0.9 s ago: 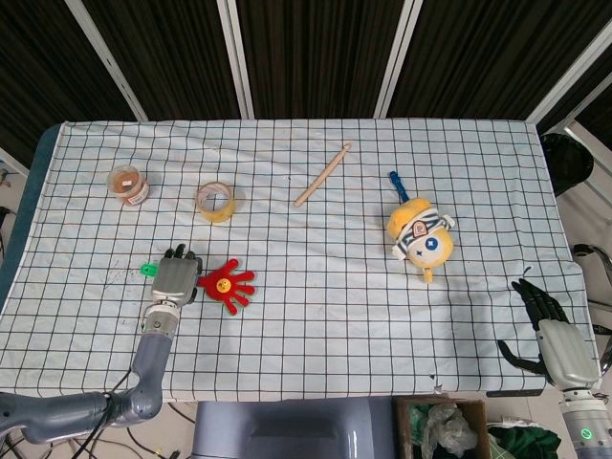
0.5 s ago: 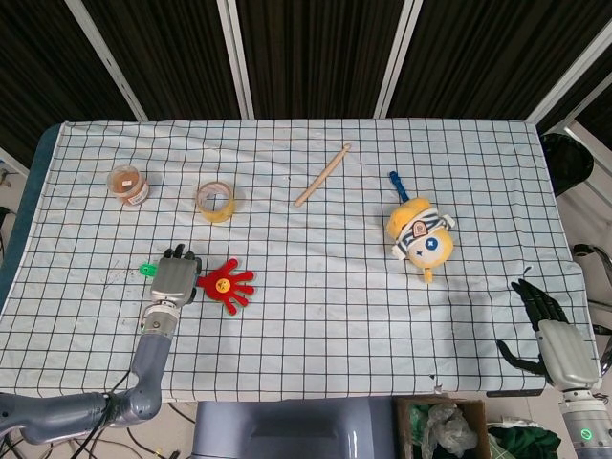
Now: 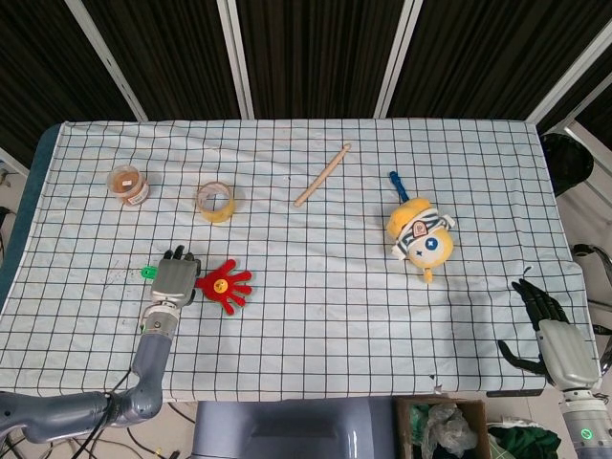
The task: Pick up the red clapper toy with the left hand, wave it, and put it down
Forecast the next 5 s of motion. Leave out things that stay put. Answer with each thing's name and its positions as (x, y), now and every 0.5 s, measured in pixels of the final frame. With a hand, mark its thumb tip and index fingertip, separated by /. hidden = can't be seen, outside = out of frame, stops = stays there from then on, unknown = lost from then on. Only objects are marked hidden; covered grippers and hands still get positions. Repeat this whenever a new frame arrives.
red hand-shaped clapper toy: (203, 283) (204, 282) (207, 281) (214, 274) (229, 270) (234, 268) (242, 268) (249, 271) (227, 282) (197, 260) (199, 249)
left robot hand: (193, 285)/(198, 264) (194, 283)/(199, 265) (196, 281)/(201, 266) (205, 280)/(208, 265) (222, 279)/(224, 263) (227, 280)/(228, 264) (234, 279)/(235, 262) (240, 284)/(240, 265) (218, 295)/(215, 274) (187, 276)/(184, 258) (191, 266)/(187, 248)

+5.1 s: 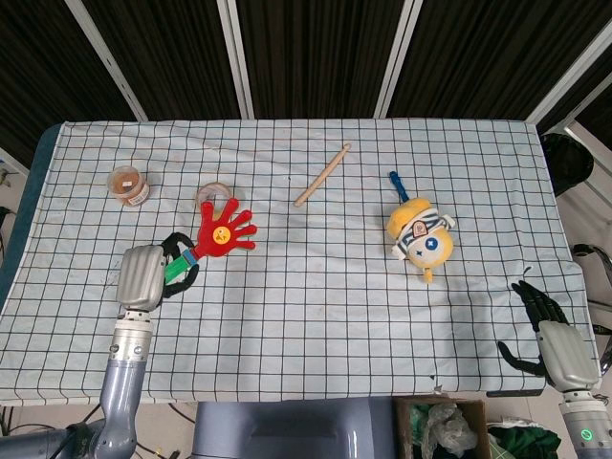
red hand-shaped clapper toy: (204, 248) (212, 258) (188, 242) (182, 260) (218, 247) (220, 259) (212, 261) (229, 274) (216, 275) (210, 278) (209, 278)
left robot hand: (197, 265)/(192, 247) (203, 274)/(199, 253) (182, 258)/(178, 241) (175, 277)/(171, 259) (211, 265)/(208, 244) (212, 273)/(211, 255) (204, 273)/(203, 257) (218, 285)/(222, 268) (205, 287)/(211, 268) (189, 295)/(202, 246) (152, 304)/(153, 240)

